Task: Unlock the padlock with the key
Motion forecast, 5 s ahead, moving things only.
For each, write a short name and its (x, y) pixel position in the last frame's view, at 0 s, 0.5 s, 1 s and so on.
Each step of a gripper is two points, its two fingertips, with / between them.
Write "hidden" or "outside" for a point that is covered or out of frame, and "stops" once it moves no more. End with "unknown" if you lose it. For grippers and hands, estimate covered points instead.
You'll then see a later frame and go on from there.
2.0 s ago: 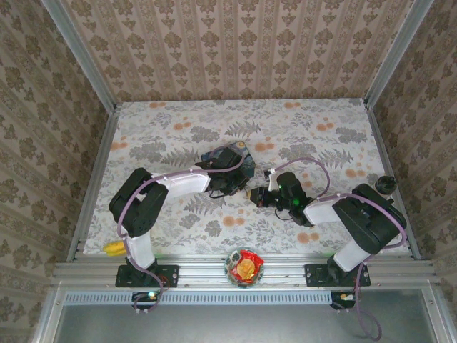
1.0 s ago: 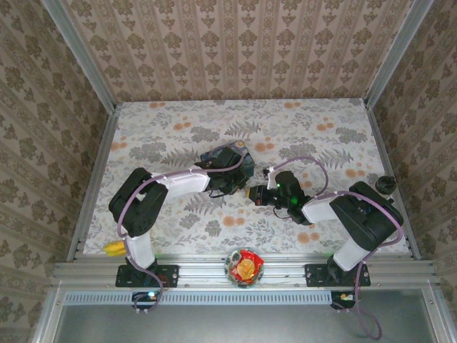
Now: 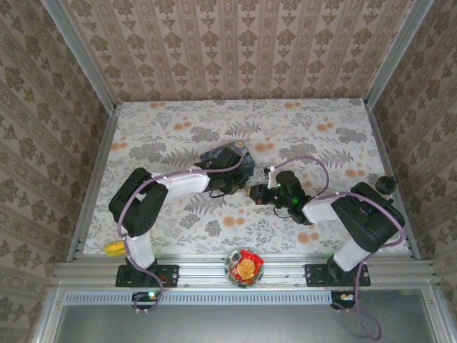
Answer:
small silver key: (246, 189) (245, 188) (246, 188) (247, 188) (249, 189) (248, 188) (247, 186) (247, 185) (246, 184) (246, 182) (246, 180)
robot's right gripper: (249, 190)/(249, 190) (248, 189)/(248, 189) (249, 188)/(249, 188) (250, 187)/(251, 187) (252, 190)/(253, 190) (252, 188)/(252, 187) (251, 185)/(251, 185) (250, 185)/(251, 185) (249, 184)/(249, 184) (251, 182)/(251, 182) (250, 180)/(250, 180)

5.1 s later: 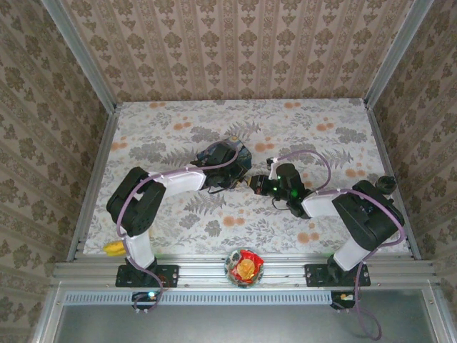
small silver key: (246, 179) (246, 178) (248, 180) (256, 184) (264, 179) (264, 171) (258, 162) (257, 160) stops
robot's left gripper: (241, 179)/(245, 174) (240, 180)/(244, 175) (240, 180)/(244, 175) (240, 181)/(246, 172) (235, 187)/(250, 169) (228, 158)/(244, 148) (243, 153)/(250, 151) (252, 158)/(255, 157) (255, 154)/(255, 154) stops
robot's right gripper: (250, 180)/(250, 180) (249, 177)/(249, 177) (250, 178)/(250, 178) (258, 183)/(258, 183) (270, 177)/(271, 177) (268, 170)/(268, 170) (261, 159)/(261, 159) (260, 157)/(260, 157) (259, 156)/(259, 156) (259, 158)/(262, 160) (257, 161)/(260, 162)

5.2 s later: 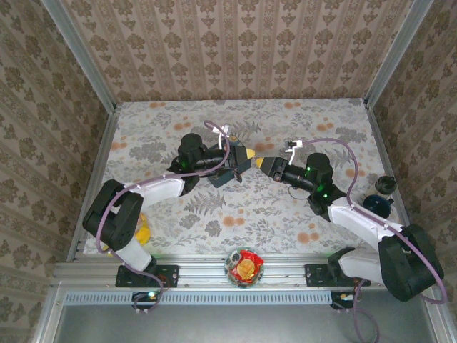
blue Starry Night box: (224, 161) (224, 161) (224, 161) (224, 161) (224, 161) (224, 161) (223, 159) (222, 158) (221, 157) (221, 155) (221, 153)
small silver key: (255, 159) (255, 159) (256, 158) (256, 158) (274, 176) (278, 181) (278, 183) (278, 181) (277, 180) stops
robot's left gripper: (254, 153)/(254, 153) (255, 153)/(255, 153) (254, 152)/(254, 152) (246, 152)/(252, 146) (234, 168)/(255, 165) (228, 181)/(248, 178) (214, 182)/(234, 177) (218, 180)/(238, 176) (222, 179)/(237, 176) (223, 175)/(234, 173) (224, 175)/(235, 173)
robot's right gripper: (257, 161)/(259, 162) (257, 160)/(259, 162) (258, 159)/(258, 159) (262, 161)/(262, 161) (278, 179)/(278, 179) (282, 183)/(283, 183) (282, 185)/(282, 185) (280, 183)/(280, 183) stops

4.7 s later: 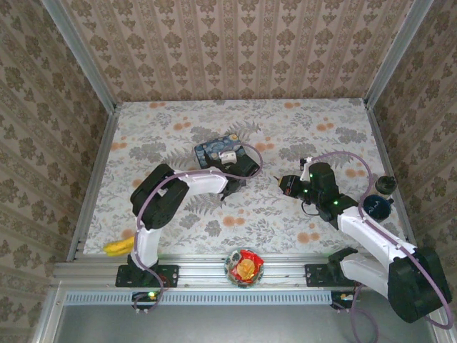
blue Starry Night box: (221, 154) (221, 153) (221, 152) (221, 152) (226, 154) (231, 159) stops
small silver key: (276, 178) (276, 177) (276, 177) (275, 177) (273, 184) (260, 190) (254, 190) (253, 188) stops
robot's left gripper: (224, 176)/(235, 174) (224, 174)/(233, 173) (224, 174)/(234, 172) (227, 172)/(232, 172) (235, 176)/(241, 175) (242, 183)/(247, 180) (243, 182)/(248, 179) (245, 180)/(249, 176) stops
robot's right gripper: (280, 181)/(281, 181) (280, 180)/(281, 180) (280, 180)/(280, 180) (280, 180)/(280, 180) (277, 187)/(277, 187) (259, 196)/(259, 196) (256, 190)/(256, 190) stops

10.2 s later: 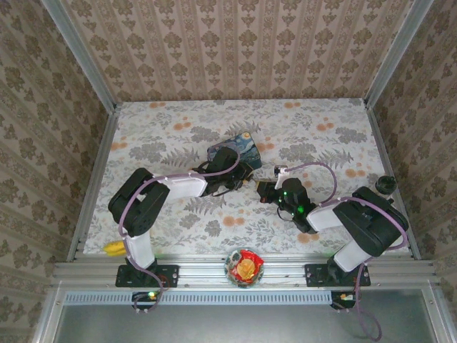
blue Starry Night box: (234, 156) (234, 155) (234, 154) (234, 153) (235, 152) (233, 150) (230, 146) (231, 147) (230, 145) stops
small padlock: (248, 178) (248, 177) (248, 175) (248, 174) (249, 172) (248, 170) (246, 166) stops
small silver key: (255, 182) (255, 180) (255, 178) (255, 177) (253, 174) (252, 171) (249, 168) stops
robot's left gripper: (248, 177)/(251, 173) (248, 176)/(250, 172) (247, 177)/(250, 172) (248, 174)/(251, 170) (249, 173)/(252, 168) (249, 171)/(252, 167) (246, 166)/(249, 162) (246, 167)/(249, 163) (246, 165)/(249, 161) (250, 168)/(256, 157) (243, 179)/(256, 161)
robot's right gripper: (258, 183)/(258, 183) (256, 182)/(257, 182) (258, 180)/(258, 180) (257, 178)/(258, 178) (255, 175)/(256, 175) (254, 172)/(254, 173) (250, 168)/(251, 169) (250, 170)/(250, 170) (250, 168)/(250, 168) stops

